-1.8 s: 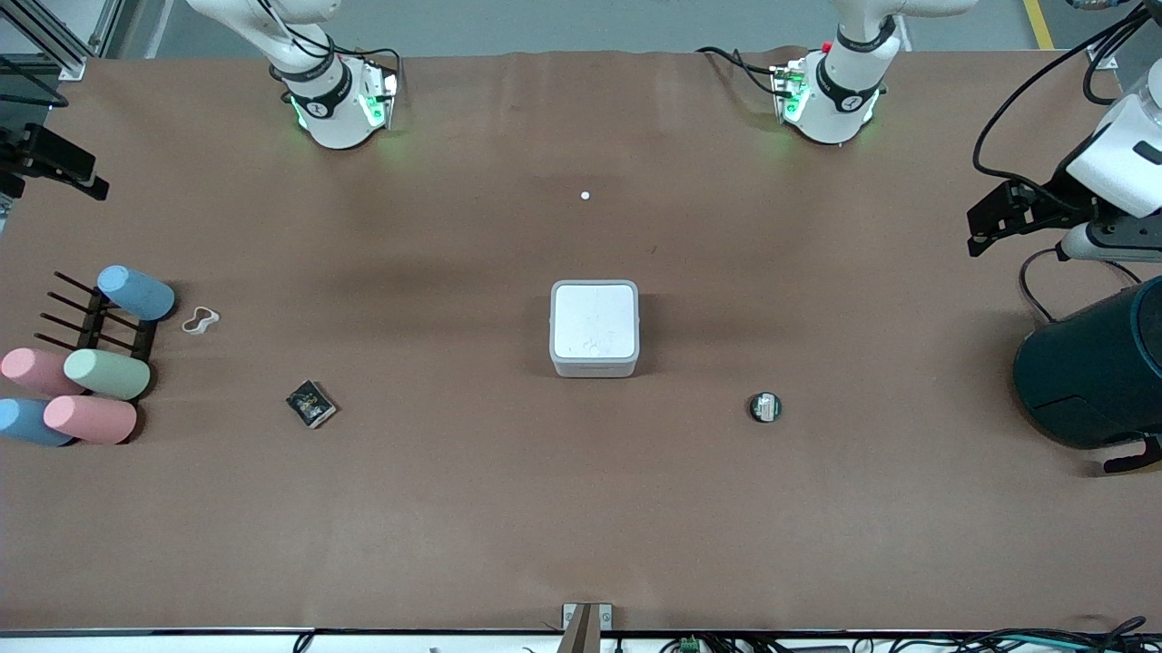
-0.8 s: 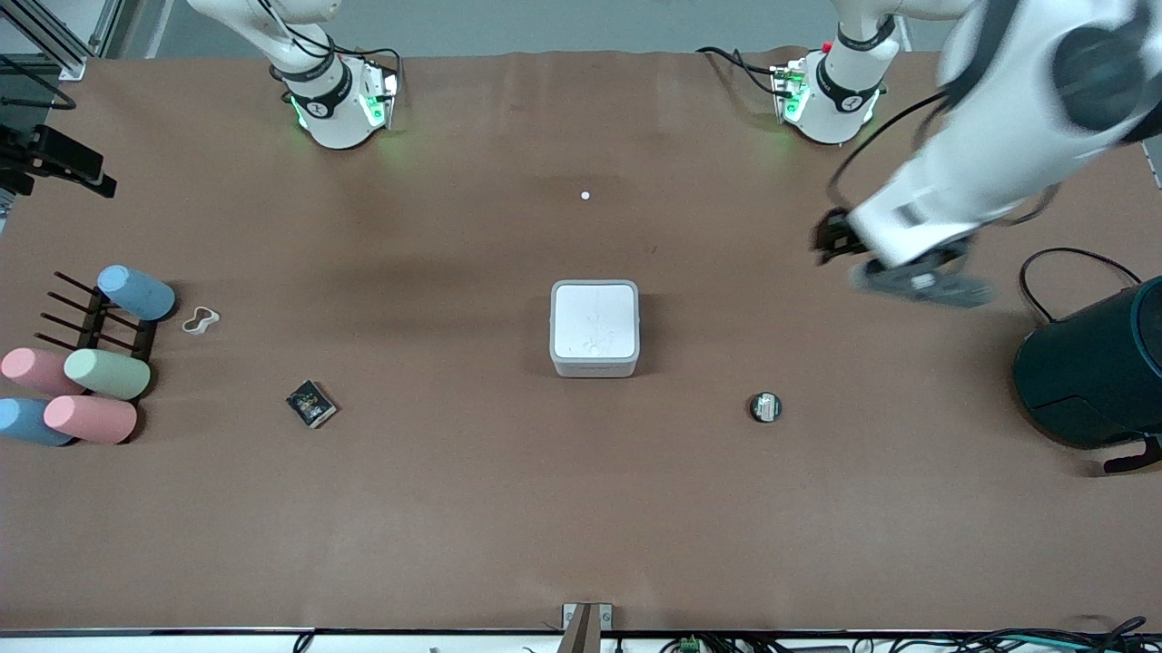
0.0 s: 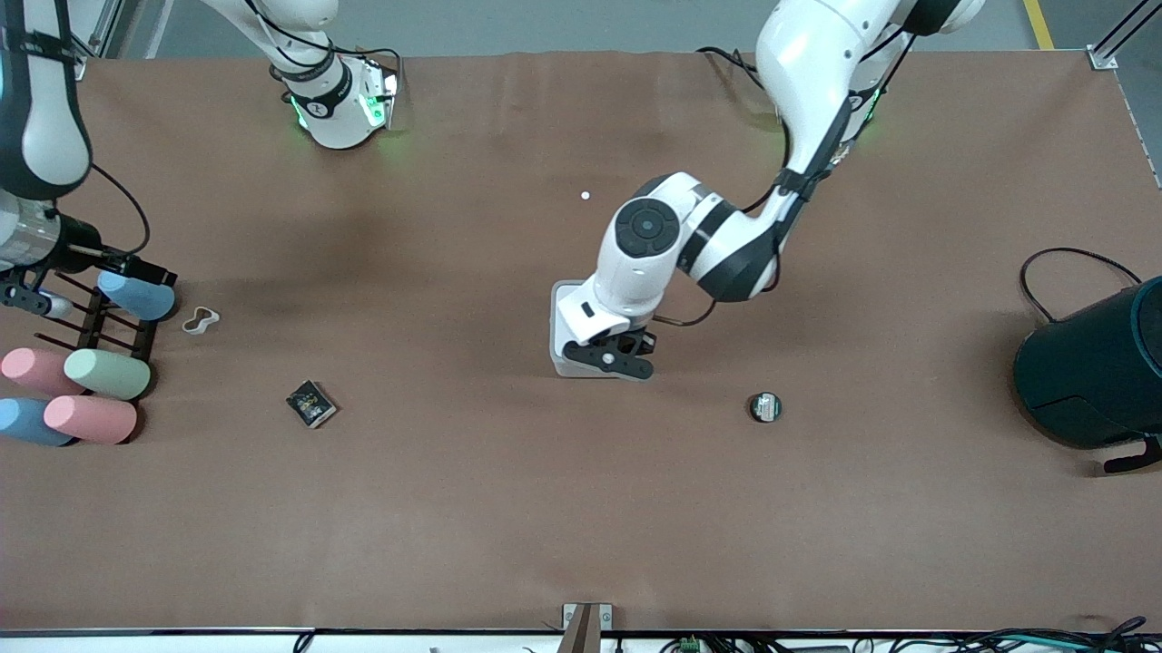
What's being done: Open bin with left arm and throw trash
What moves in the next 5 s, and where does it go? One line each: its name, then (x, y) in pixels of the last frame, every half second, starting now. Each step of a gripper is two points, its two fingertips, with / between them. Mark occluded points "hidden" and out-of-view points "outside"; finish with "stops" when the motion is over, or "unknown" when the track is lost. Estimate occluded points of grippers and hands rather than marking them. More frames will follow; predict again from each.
white bin lid: (596, 321) (596, 321) (595, 304) (594, 286) stops
small white scrap: (200, 321) (200, 321) (200, 321) (200, 321) (200, 321) (201, 323) (205, 328) (261, 338) (392, 348) (537, 344) (601, 322)
robot's left gripper: (606, 355)/(606, 355) (589, 358)/(590, 358) (652, 354)/(653, 354) (729, 370)/(740, 372) (764, 395)/(807, 411) (754, 399)/(800, 417) (747, 402)/(791, 418) (745, 406)/(771, 415) (746, 405)/(773, 415) (742, 397)/(771, 407) (689, 375)/(718, 381)
robot's right gripper: (127, 263)/(171, 279) (155, 277)/(189, 300) (191, 293)/(218, 320) (202, 294)/(228, 320) (199, 295)/(223, 320) (201, 307)/(218, 325) (206, 317)/(212, 324) (258, 341)/(259, 343) (405, 340)/(407, 343) (550, 336)/(552, 339) (580, 306)/(597, 326)

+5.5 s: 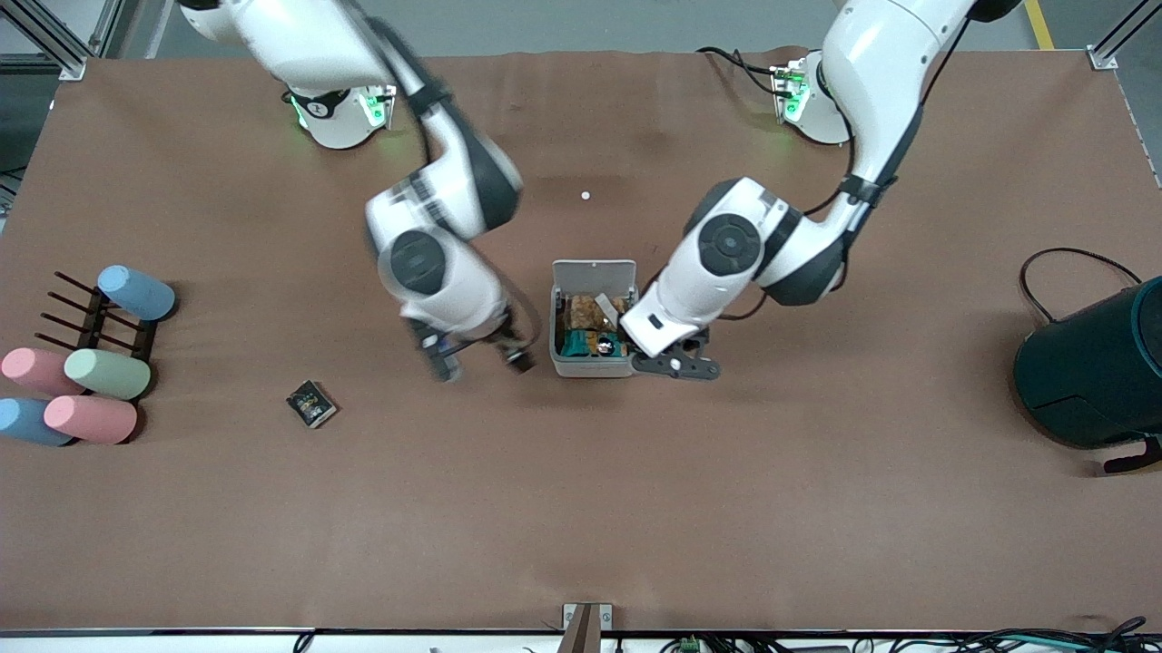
dark square packet: (312, 404) (312, 404) (312, 404) (311, 407) (309, 409) (331, 407) (367, 402) (512, 359) (580, 332) (585, 325) (586, 323)
robot's left gripper: (633, 347)/(662, 351) (611, 333)/(641, 335) (612, 341)/(664, 344) (675, 357)/(734, 354) (800, 325)/(869, 318) (942, 225)/(1022, 226) (971, 217)/(1050, 218) (973, 220)/(1052, 220) (975, 225)/(1054, 224) (976, 225)/(1055, 224) (991, 233)/(1068, 230)
robot's right gripper: (503, 313)/(529, 356) (343, 354)/(374, 390) (292, 370)/(323, 396) (290, 383)/(321, 408) (301, 390)/(326, 411) (304, 400)/(315, 409) (364, 384)/(373, 398) (530, 336)/(537, 351) (583, 316)/(591, 329) (567, 293)/(590, 332) (480, 295)/(508, 342)

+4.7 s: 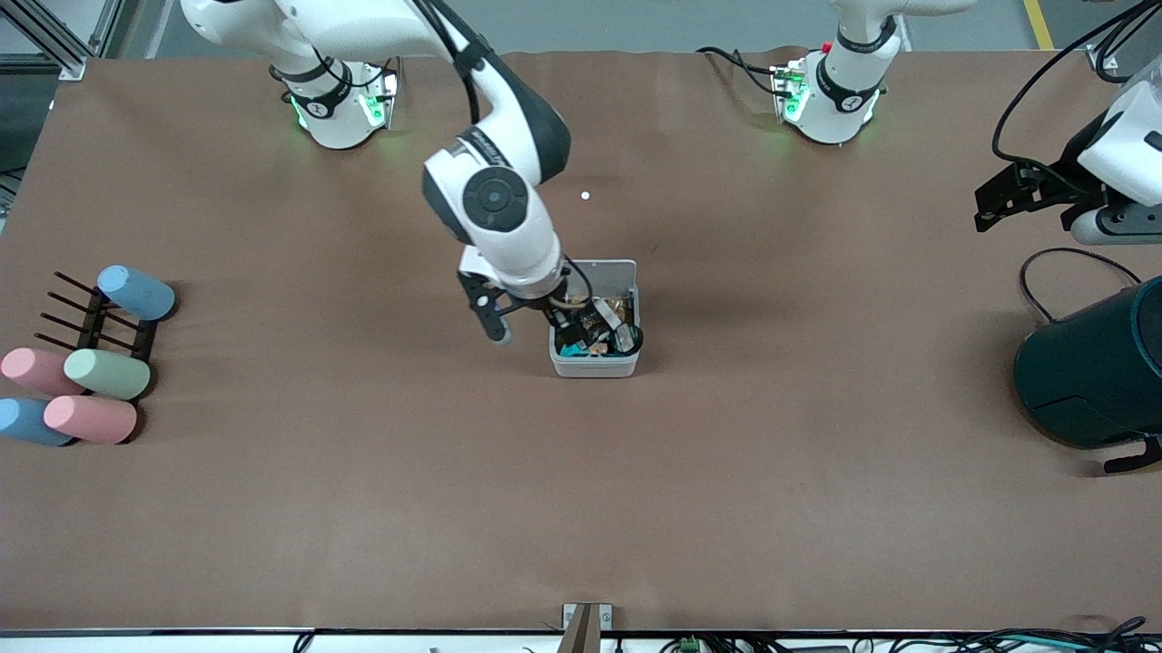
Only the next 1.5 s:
robot's left gripper: (980, 226)/(1059, 225) (1004, 242)/(1079, 238) (987, 241)/(1063, 239) (979, 240)/(1056, 239)
robot's right gripper: (545, 291)/(571, 335) (382, 308)/(415, 355) (156, 277)/(205, 311) (79, 214)/(153, 216)

